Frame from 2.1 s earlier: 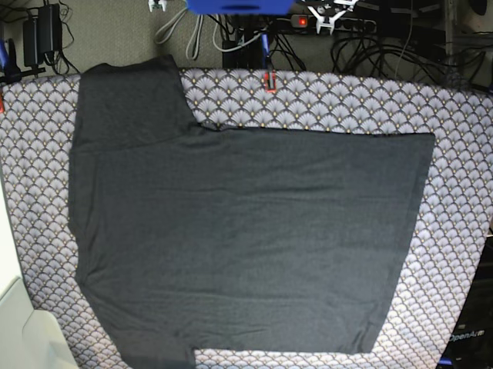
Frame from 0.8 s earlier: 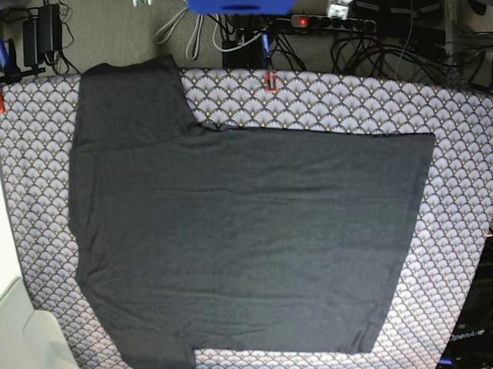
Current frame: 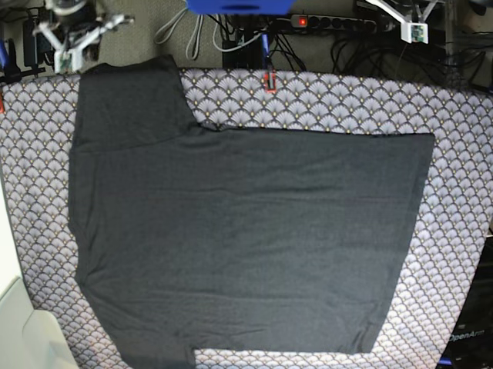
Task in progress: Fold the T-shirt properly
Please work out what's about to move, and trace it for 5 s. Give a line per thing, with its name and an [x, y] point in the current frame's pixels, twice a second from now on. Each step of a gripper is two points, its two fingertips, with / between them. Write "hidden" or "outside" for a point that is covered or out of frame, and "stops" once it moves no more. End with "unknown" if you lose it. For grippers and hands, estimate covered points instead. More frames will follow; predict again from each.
robot's left gripper: [388, 29]/[387, 29] [384, 35]/[383, 35] [403, 87]/[403, 87] [426, 103]/[408, 112] [441, 99]/[424, 108] [441, 96]/[424, 105] [456, 104]/[439, 114] [468, 124]/[454, 135] [454, 149]/[435, 155] [442, 146]/[424, 152] [433, 146]/[417, 152]
robot's right gripper: [98, 57]/[96, 58] [79, 88]/[78, 88] [82, 94]/[81, 94] [89, 91]/[75, 95] [94, 93]/[79, 95] [101, 87]/[87, 89] [97, 86]/[95, 86] stops

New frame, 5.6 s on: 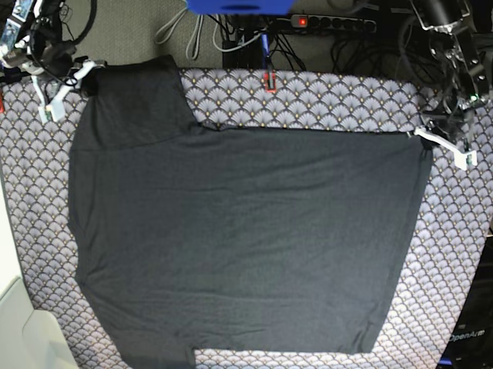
dark grey T-shirt: [233, 227] [234, 225] [233, 225] [232, 232] [231, 248] [232, 258] stops
robot's left gripper: [431, 143]/[430, 144] [432, 137]/[431, 137] [436, 130]/[435, 130] [448, 178]/[447, 178] [445, 189]/[444, 190] [419, 204]/[418, 205] [430, 223]/[429, 224] [430, 230]/[429, 231] [437, 228]/[421, 232] [436, 202]/[417, 205] [431, 180]/[414, 186]
robot's right gripper: [96, 86]/[94, 86] [89, 87]/[88, 87] [86, 98]/[85, 99] [71, 153]/[69, 153] [77, 184]/[76, 185] [68, 220]/[67, 220] [75, 228]/[73, 229] [77, 234]/[76, 235] [90, 235]/[82, 238] [82, 211]/[65, 217] [84, 190]/[65, 196]

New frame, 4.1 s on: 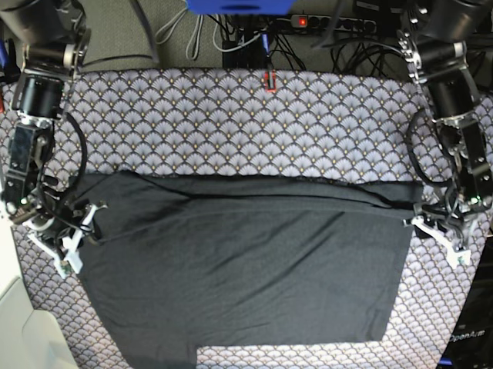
dark grey T-shirt: [233, 261] [233, 261] [233, 261] [233, 261] [233, 261] [233, 261] [233, 261] [233, 261] [233, 261] [233, 253] [231, 221]
robot's left gripper: [438, 228]/[420, 233] [432, 193]/[413, 196] [431, 178]/[414, 184] [434, 188]/[418, 194] [432, 198]/[416, 205] [429, 191]/[414, 198] [423, 192]/[421, 192] [423, 192]/[421, 193] [423, 192]/[421, 193] [432, 187]/[431, 187] [445, 153]/[444, 153]
robot's right gripper: [97, 233]/[82, 239] [75, 208]/[56, 214] [85, 187]/[66, 193] [85, 186]/[67, 192] [86, 186]/[67, 192] [86, 187]/[67, 193] [89, 183]/[71, 188] [83, 186]/[65, 191] [85, 180]/[70, 184] [63, 179]/[62, 180] [38, 147]/[36, 147]

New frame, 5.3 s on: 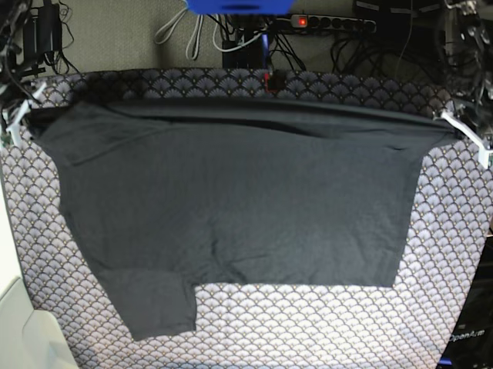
dark grey T-shirt: [229, 198] [222, 208] [200, 190] [199, 189] [199, 189] [199, 189] [199, 189] [199, 189] [199, 189] [199, 189] [203, 186]
robot's left gripper: [464, 136]/[463, 136] [467, 164]/[466, 165] [472, 150]/[472, 150] [409, 126]/[408, 126] [386, 113]/[363, 107] [345, 93]/[322, 89] [340, 91]/[317, 88] [343, 92]/[318, 88] [343, 95]/[317, 92] [327, 96]/[324, 96] [379, 115]/[377, 115]
robot's right gripper: [28, 120]/[26, 120] outside [13, 121]/[11, 122] [18, 124]/[16, 125] [18, 124]/[16, 125] [26, 124]/[24, 124] stops

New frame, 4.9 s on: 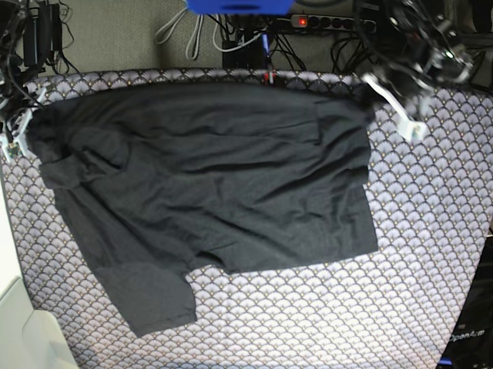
dark grey T-shirt: [202, 186] [207, 188] [216, 192] [222, 186] [222, 183] [224, 179] stops
robot's left gripper: [369, 105]/[367, 105] [410, 124]/[408, 124] [432, 132]/[430, 132] [449, 125]/[447, 125] [444, 117]/[443, 117] [452, 112]/[435, 112] [464, 110]/[447, 112] [481, 140]/[464, 143] [437, 209]/[420, 213] [400, 253]/[387, 265] [386, 244]/[372, 257]
robot's right gripper: [27, 124]/[25, 125] [41, 131]/[39, 132] [47, 117]/[45, 118] [55, 109]/[53, 110] [57, 102]/[55, 103] [60, 99]/[50, 103] [54, 94]/[41, 100] [30, 142]/[16, 146] [46, 218]/[33, 220] [76, 232]/[63, 237] [76, 230]/[62, 235]

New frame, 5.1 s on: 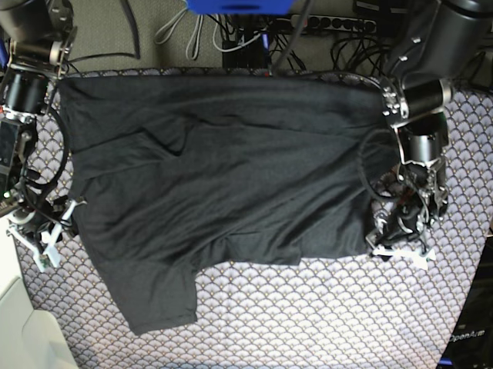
dark grey T-shirt: [224, 178] [224, 178] [224, 178] [226, 178] [229, 181] [232, 182] [233, 183] [234, 184] [235, 184] [235, 184] [236, 188]
robot's left gripper: [387, 240]/[374, 253] [383, 241]/[368, 254] [370, 243]/[369, 244] [386, 244]/[386, 244] [409, 272]/[408, 272] [411, 285]/[410, 285] [411, 279]/[410, 279] [410, 278]/[409, 279] [413, 278]/[412, 278] [420, 277]/[418, 277] [429, 295]/[427, 296]
robot's right gripper: [76, 230]/[62, 235] [77, 222]/[64, 227] [74, 242]/[60, 247] [85, 264]/[72, 265] [91, 242]/[77, 243] [89, 246]/[75, 246] [82, 237]/[67, 235] [91, 233]/[77, 232] [96, 232]/[82, 233] [85, 233]/[84, 233] [75, 239]/[74, 239]

